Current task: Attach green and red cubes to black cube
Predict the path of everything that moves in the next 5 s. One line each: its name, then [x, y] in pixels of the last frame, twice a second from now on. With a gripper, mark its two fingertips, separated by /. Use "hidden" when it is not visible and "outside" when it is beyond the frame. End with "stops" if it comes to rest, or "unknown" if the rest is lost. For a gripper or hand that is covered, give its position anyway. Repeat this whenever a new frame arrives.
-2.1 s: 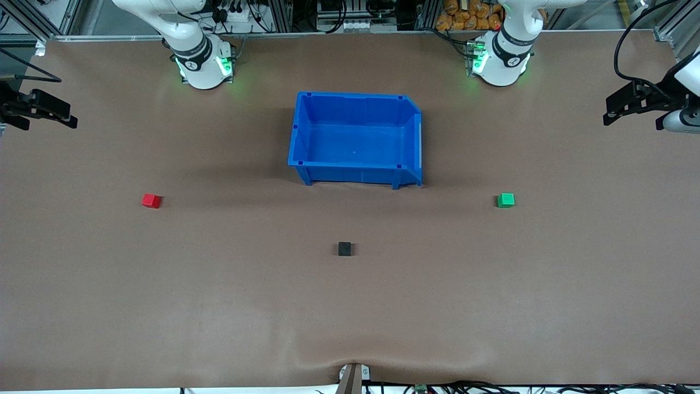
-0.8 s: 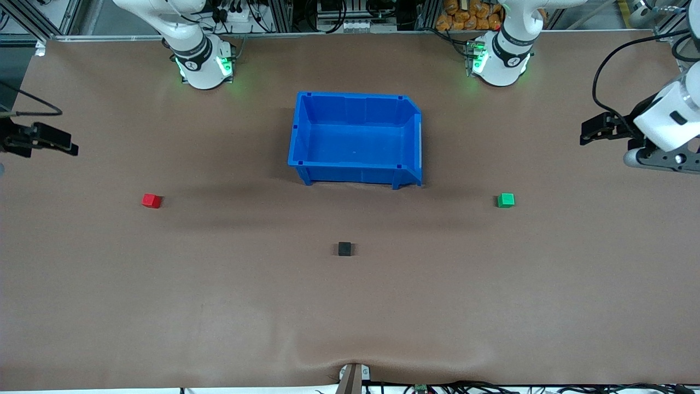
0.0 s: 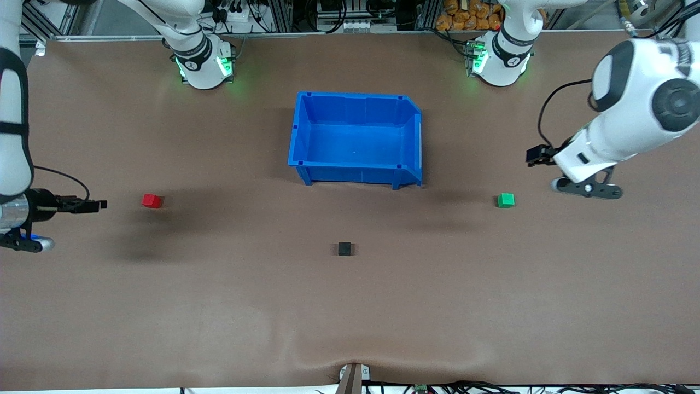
red cube: [152, 200] [152, 200] [154, 200] [160, 200] [230, 218] [291, 239] [321, 248] [329, 246] stops
green cube: [505, 200] [505, 200] [505, 200] [505, 200] [505, 200] hidden hidden [497, 212] [468, 222] [420, 232] [388, 243]
robot's left gripper: [532, 167]/[569, 172] [509, 184]/[541, 187] [503, 201]/[532, 201] [496, 205]/[524, 206] [493, 205]/[520, 206] [497, 209]/[513, 209] [499, 207]/[511, 207] [500, 218]/[511, 214] [474, 233]/[482, 224] [428, 242]/[432, 230] [391, 250]/[392, 238]
robot's right gripper: [77, 199]/[105, 203] [120, 199]/[144, 205] [146, 194]/[162, 198] [161, 193]/[171, 198] [236, 209]/[242, 220] [307, 236]/[307, 249] [328, 246]/[327, 259] [337, 241]/[335, 253] [338, 239]/[337, 252] [339, 237]/[336, 257] [313, 250]/[308, 282]

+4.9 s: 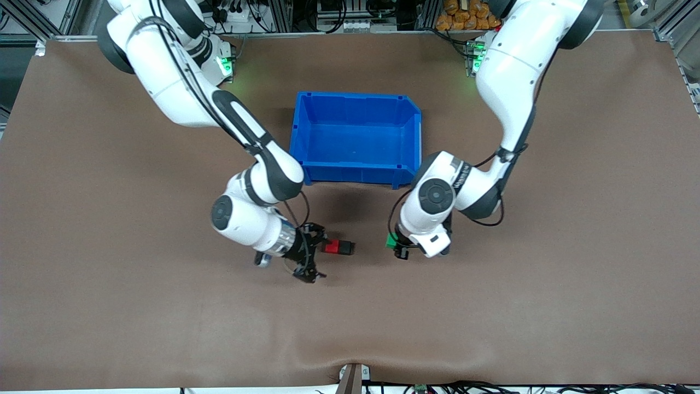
green cube: [393, 241] [376, 250] [369, 247] [363, 246] [361, 247] stops
robot's left gripper: [399, 248]/[401, 236] [383, 257]/[383, 245] [372, 253]/[372, 241] [368, 252]/[369, 241] [365, 253]/[365, 242] [364, 260]/[365, 243] [371, 271]/[372, 242] [415, 275]/[417, 242] [492, 254]/[503, 220] [558, 221]/[580, 193] [587, 182]/[622, 168]
robot's right gripper: [330, 244]/[324, 275] [244, 245]/[239, 282] [158, 211]/[176, 242] [51, 163]/[95, 171] [0, 129]/[50, 126] outside/[34, 119] outside/[38, 108] outside/[41, 106] [9, 117]/[52, 109] stops

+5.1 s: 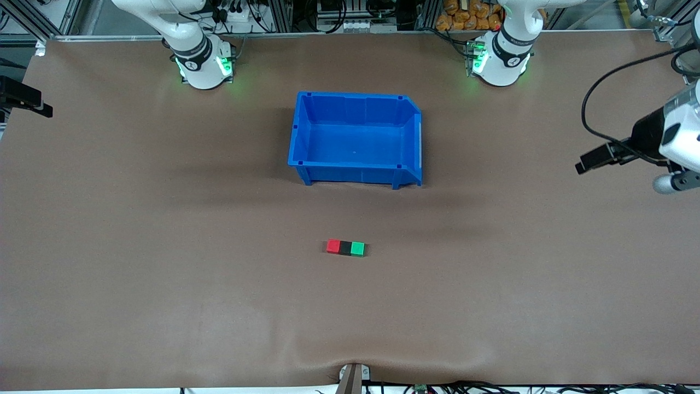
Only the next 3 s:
robot's left gripper: [583, 173]/[622, 163] [586, 145]/[634, 146] [597, 133]/[647, 135] stops

